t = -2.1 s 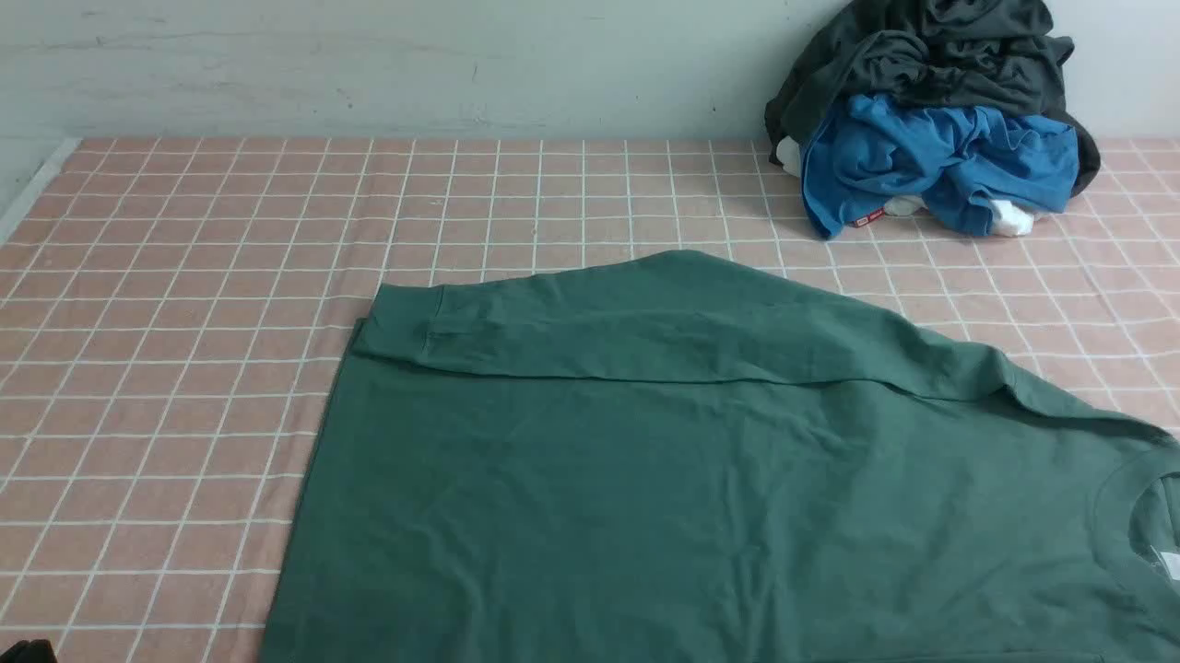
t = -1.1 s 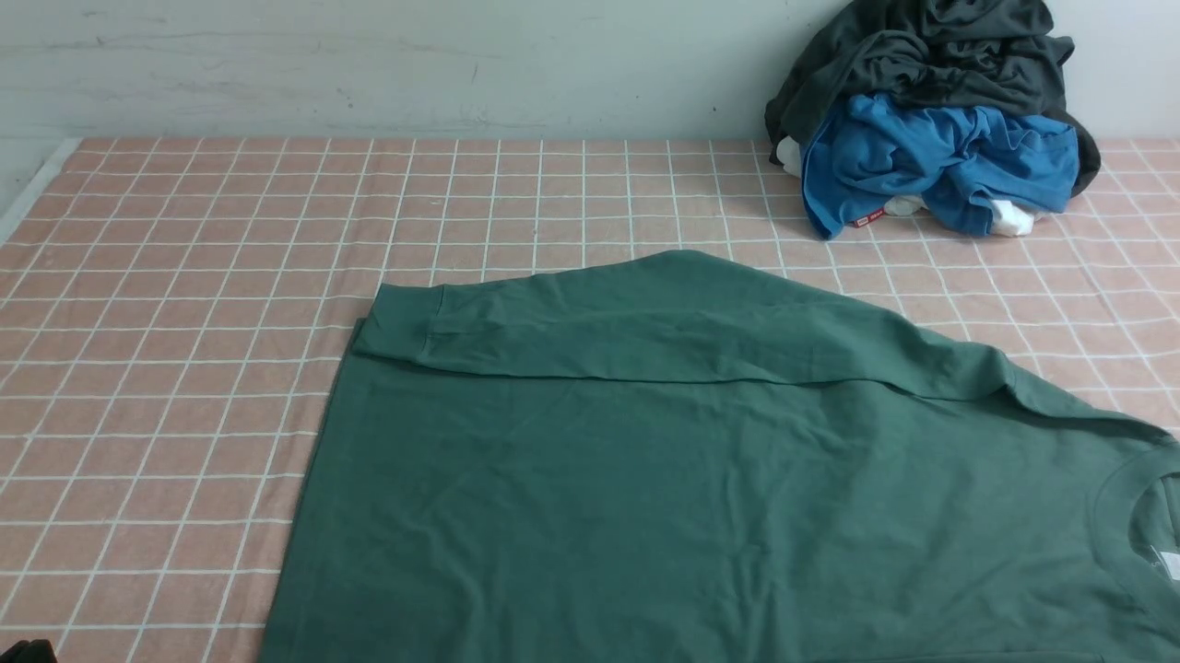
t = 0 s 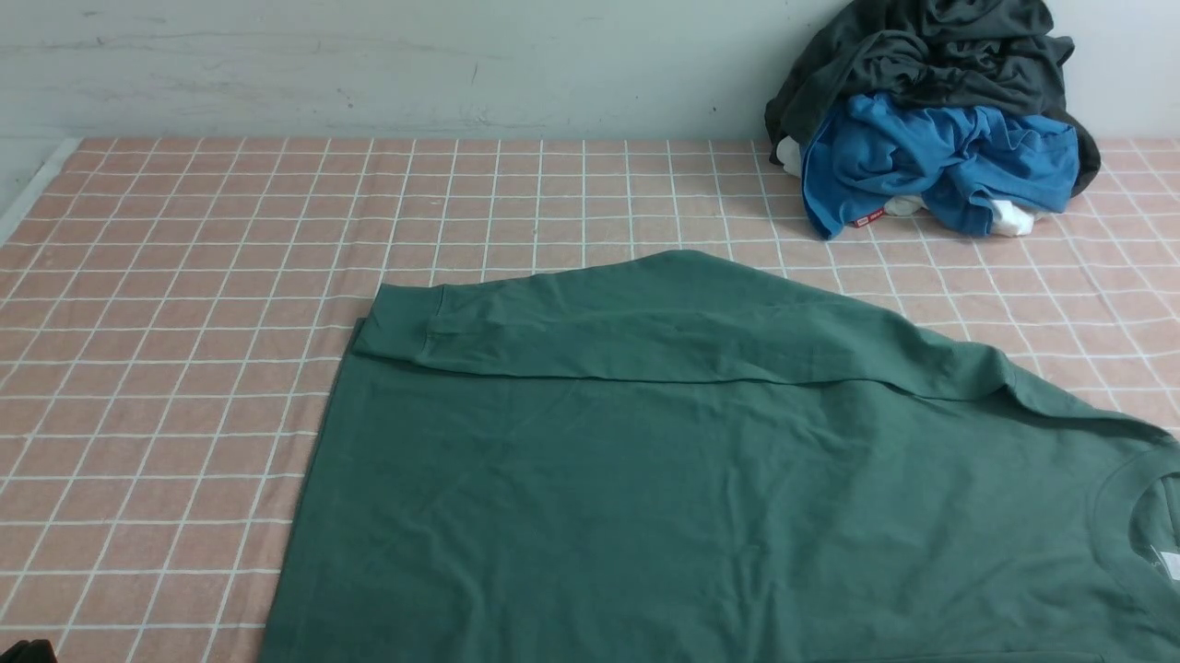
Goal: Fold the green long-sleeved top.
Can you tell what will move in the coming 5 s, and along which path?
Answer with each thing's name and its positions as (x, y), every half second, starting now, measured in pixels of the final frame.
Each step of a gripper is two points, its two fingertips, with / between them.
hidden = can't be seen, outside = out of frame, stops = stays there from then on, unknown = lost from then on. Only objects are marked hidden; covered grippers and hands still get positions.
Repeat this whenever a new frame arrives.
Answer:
robot's left gripper: outside outside (121, 637)/(121, 637) (114, 604)/(114, 604) (80, 605)/(81, 606) outside outside outside outside (369, 425)/(370, 427) (418, 354)/(419, 355)
robot's right gripper: outside outside outside outside outside (1107, 660)/(1107, 660) (1114, 658)/(1114, 658) (1114, 656)/(1114, 656) (1113, 653)/(1113, 653) (1115, 646)/(1115, 646) (1152, 641)/(1152, 641)

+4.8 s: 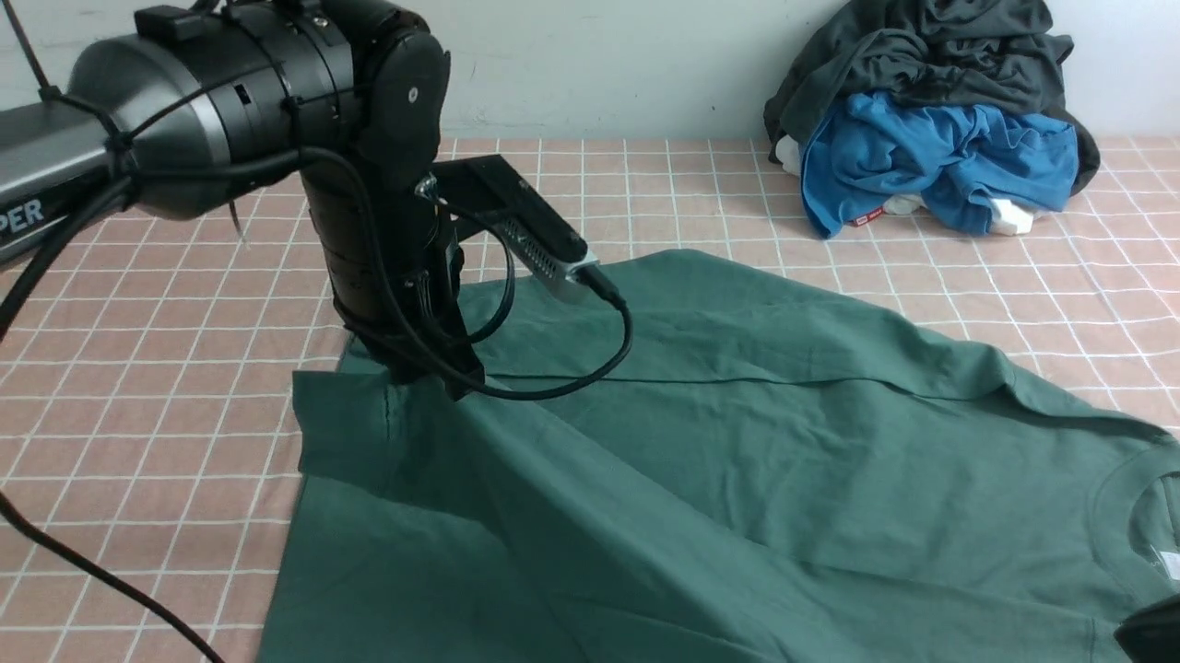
green long-sleeved top: (701, 501) (701, 501) (701, 501) (701, 501) (701, 501) (701, 501) (701, 501) (701, 505) (703, 516) (706, 526) (708, 530)
robot's left gripper: (405, 366)/(406, 368) (413, 398)/(418, 404) (352, 327)/(400, 353) (352, 331)/(400, 341) (366, 334)/(410, 342) (360, 330)/(402, 339) (381, 338)/(415, 346) (400, 344)/(404, 345) (358, 386)/(362, 387) (279, 616)/(284, 617) outside
robot's right gripper: (1138, 646)/(1138, 646) (1156, 639)/(1156, 639) (1136, 536)/(1136, 536) (1032, 470)/(1032, 470) (1021, 474)/(1021, 474) (1021, 474)/(1021, 474) (1021, 474)/(1021, 474) (1022, 473)/(1022, 473) (1066, 443)/(1066, 443) (1030, 478)/(1030, 478) (1041, 536)/(1041, 536)

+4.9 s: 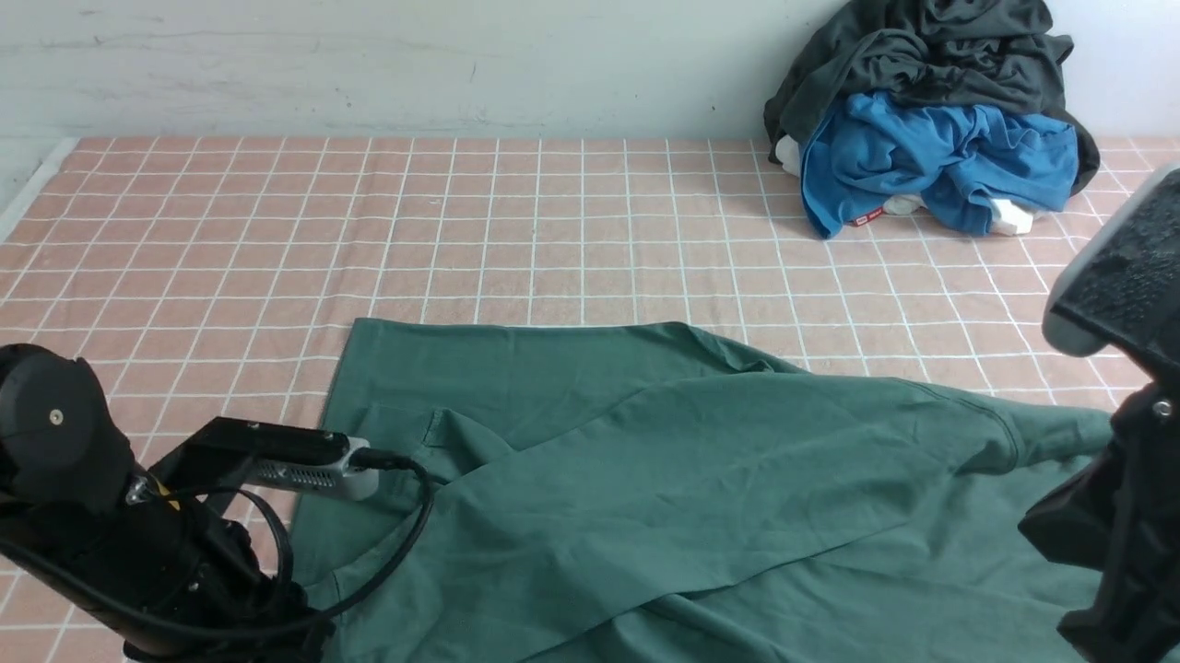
robot's right gripper: (1044, 531)/(1044, 531) (1019, 562)/(1019, 562) (1019, 562)/(1019, 562) (1019, 562)/(1019, 562) (1019, 562)/(1019, 562) outside/(1025, 653) outside outside outside outside outside

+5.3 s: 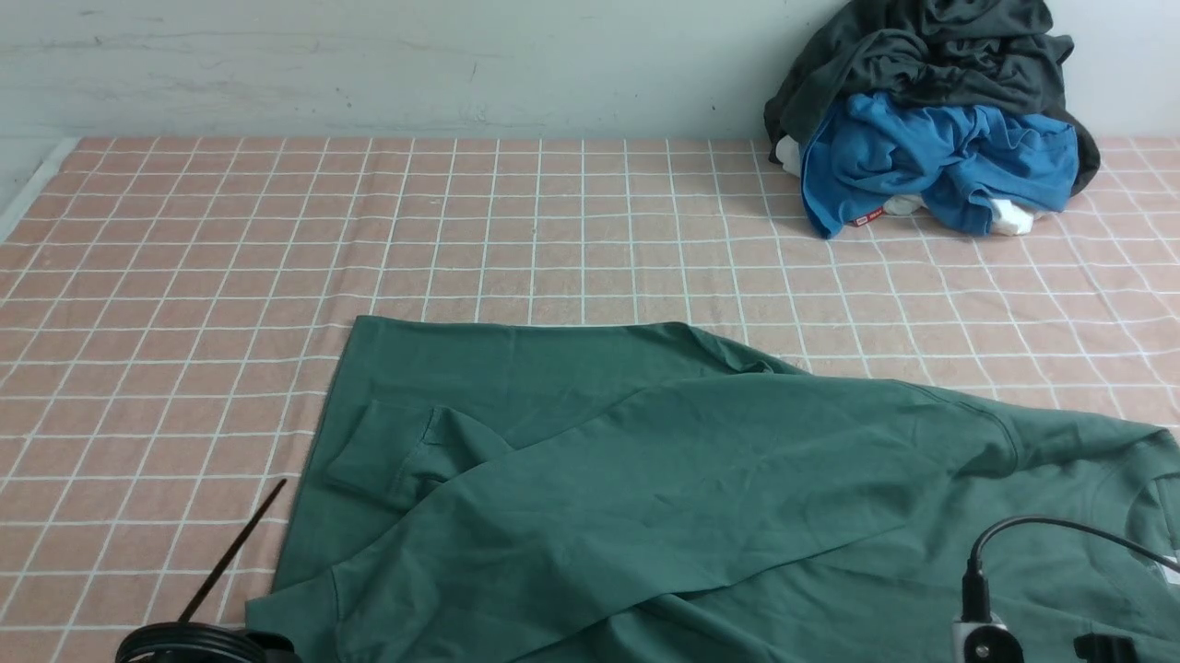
green long-sleeved top: (708, 530) (708, 530) (696, 502) (690, 459) (687, 448) stops
robot's left gripper: outside outside (323, 539)/(324, 542) (334, 322)/(336, 324) (363, 330)/(365, 332) (354, 300)/(378, 318) (391, 351)/(405, 360) (429, 537)/(429, 537) stops
robot's right gripper: outside outside (1062, 544)/(1062, 542) (991, 390)/(991, 389) (919, 375)/(922, 373) (923, 337)/(953, 318) (870, 320)/(902, 310) (1023, 453)/(1052, 446) (1133, 498)/outside (1110, 474)/outside (1104, 481)/(1141, 486)

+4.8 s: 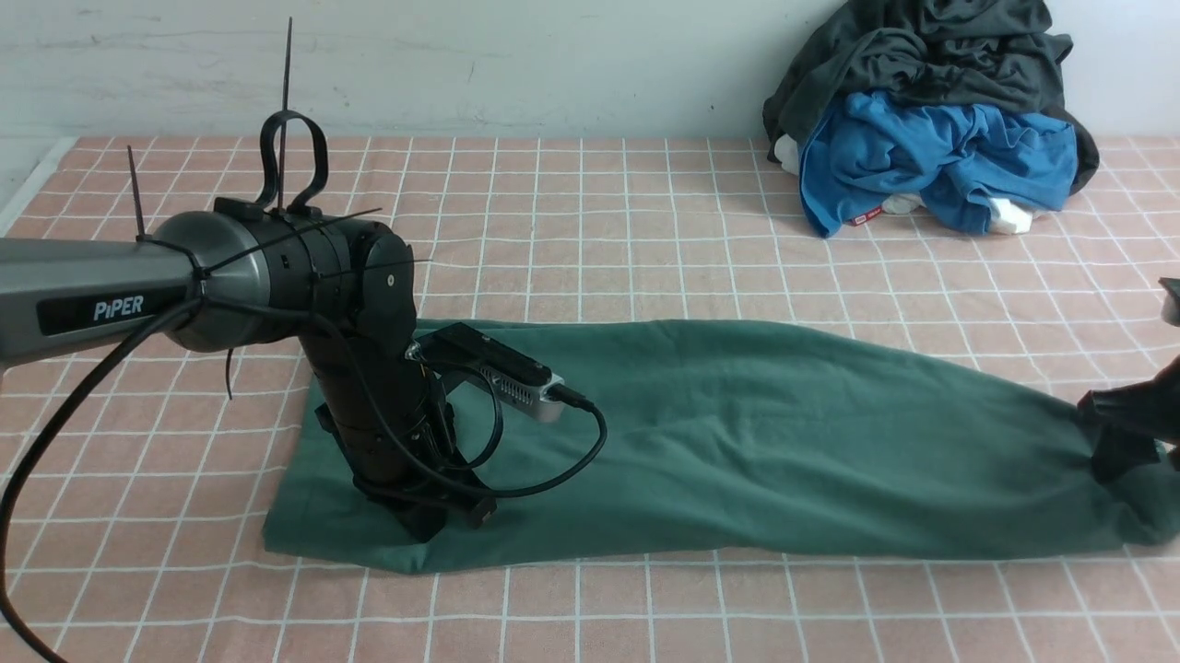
green long-sleeved top: (684, 446) (691, 442) (852, 424) (723, 425) (700, 436) (691, 440) stops
robot's left gripper: (425, 532)/(425, 532) (424, 527)/(424, 527) (366, 365)/(366, 365) (277, 280)/(277, 280) (274, 287)/(274, 287) (277, 290)/(277, 290) (259, 273)/(259, 273) (84, 464)/(84, 464) outside outside outside
robot's right gripper: (1098, 480)/(1161, 489) (1175, 458)/outside outside (690, 246)/(700, 243) (521, 339)/(557, 335) (625, 378)/(677, 349) (547, 480)/(594, 437) (672, 261)/(728, 218) (879, 294)/(922, 255) (1169, 319)/(1169, 319) outside

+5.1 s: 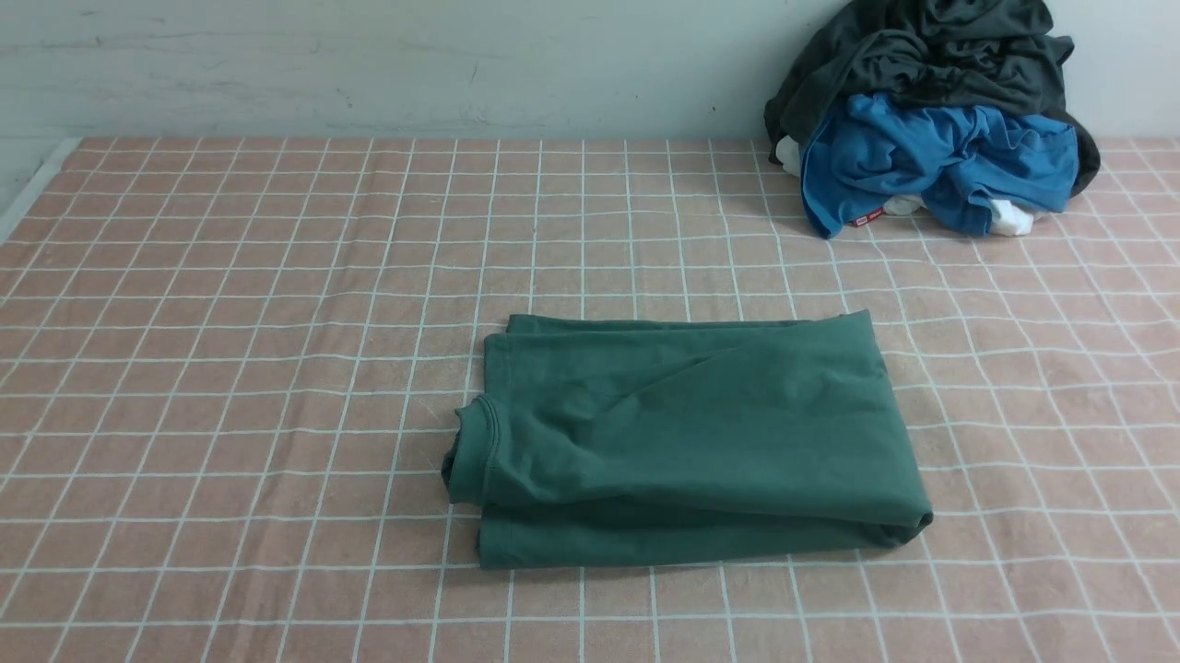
robot's left gripper: outside outside outside outside outside outside outside (24, 660)/(24, 660) (6, 661)/(6, 661) stops

